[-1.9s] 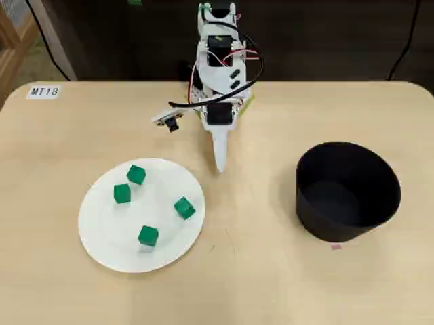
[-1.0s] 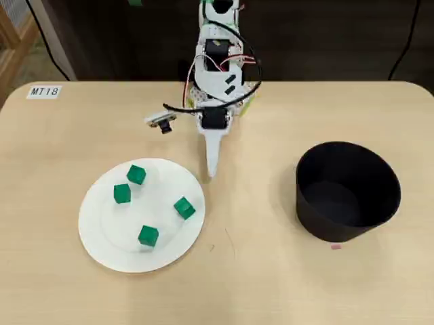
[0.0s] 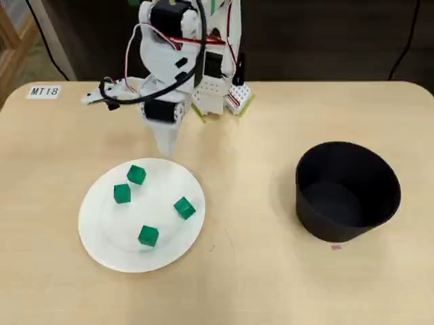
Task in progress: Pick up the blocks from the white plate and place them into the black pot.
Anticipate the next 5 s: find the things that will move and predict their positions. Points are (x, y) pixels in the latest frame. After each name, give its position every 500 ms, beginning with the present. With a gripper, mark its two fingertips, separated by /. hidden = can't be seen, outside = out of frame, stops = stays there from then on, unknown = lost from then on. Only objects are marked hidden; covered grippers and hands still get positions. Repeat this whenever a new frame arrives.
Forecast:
green cube: (122, 194) (122, 194) (122, 194) (122, 194) (122, 194) (122, 194) (122, 193) (113, 209) (162, 220) (301, 188) (348, 160)
gripper: (168, 156)/(168, 156) (147, 158)/(147, 158) (135, 161)/(135, 161) (139, 170)/(117, 180) (135, 174)/(105, 185) (137, 183)/(109, 192) (134, 195)/(117, 199) (126, 199)/(114, 202) (151, 245)/(146, 255) (310, 184)/(320, 190) (349, 155)/(360, 161)

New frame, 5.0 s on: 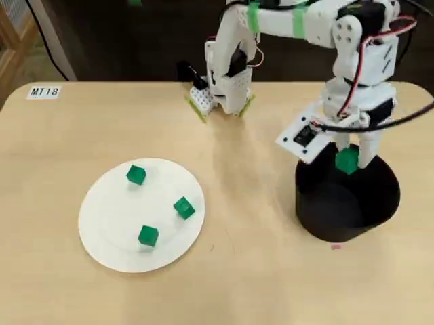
green cube: (348, 160) (345, 179) (339, 185) stops
green cube: (149, 236) (149, 236) (149, 236) (149, 236) (149, 236) (149, 236) (148, 236) (147, 237) (149, 232) (142, 227) (266, 189)
gripper: (349, 155)/(360, 161) (346, 174)/(360, 183) (323, 173)/(324, 174) (163, 168)/(163, 168) (157, 205)/(157, 205) (152, 214)/(135, 239) (148, 227)/(131, 256) (149, 229)/(136, 256) (154, 224)/(150, 234) (144, 220)/(138, 230) (265, 181)/(267, 189)

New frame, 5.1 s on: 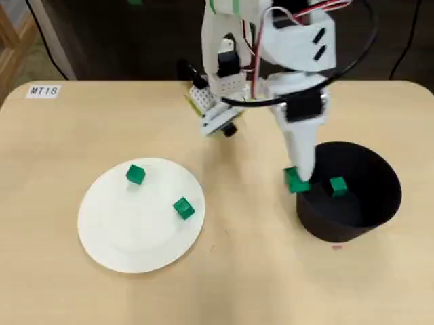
green cube: (297, 179) (352, 162) (344, 189) (345, 212) (345, 217) stops
gripper: (300, 170)/(305, 177) (352, 154)/(362, 161) (344, 179)/(354, 187) (321, 171)/(324, 173) (201, 167)/(201, 167) (163, 187)/(163, 187) (193, 195)/(193, 195) (182, 191)/(194, 213) (178, 195)/(189, 217) (179, 197)/(188, 218) (178, 202)/(181, 211)

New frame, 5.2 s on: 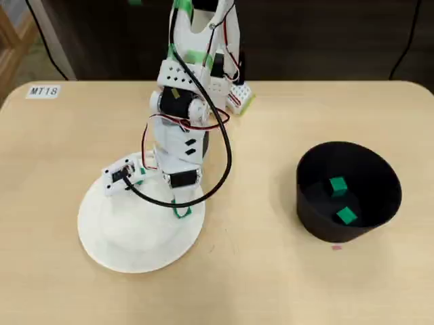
green cube: (181, 208) (248, 188) (314, 167) (346, 178) (331, 184) (311, 194) stops
gripper: (178, 203)/(181, 211) (184, 193)/(184, 197) (313, 167)/(320, 170) (352, 178)/(364, 183) (336, 172)/(351, 180) (330, 168)/(335, 170) (193, 160)/(193, 160) (157, 135)/(157, 135) (150, 138)/(150, 138) (142, 154)/(142, 154) (140, 163)/(130, 180)

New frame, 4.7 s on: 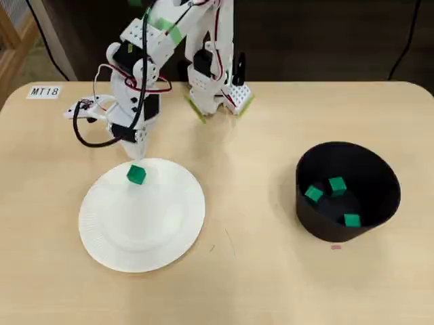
green cube: (136, 175) (136, 175) (136, 175) (135, 175) (152, 173) (268, 146) (334, 149) (345, 171) (339, 189) (330, 206) (325, 216)
gripper: (139, 159)/(139, 159) (143, 161)/(128, 184) (144, 164)/(129, 187) (139, 173)/(133, 180) (128, 177)/(121, 182) (262, 153)/(265, 157) (341, 148)/(351, 150) (348, 176)/(359, 178) (348, 185)/(360, 188) (340, 187)/(358, 191) (216, 144)/(216, 144)

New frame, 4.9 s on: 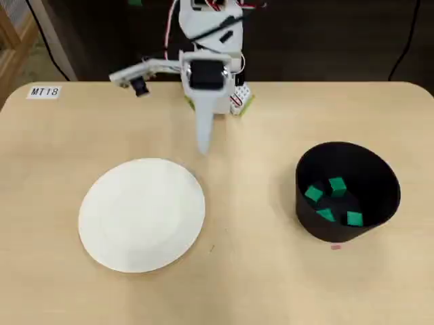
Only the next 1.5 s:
gripper: (216, 156)/(216, 156) (237, 156)/(237, 156) (230, 162)/(230, 162) (231, 163)/(231, 163)

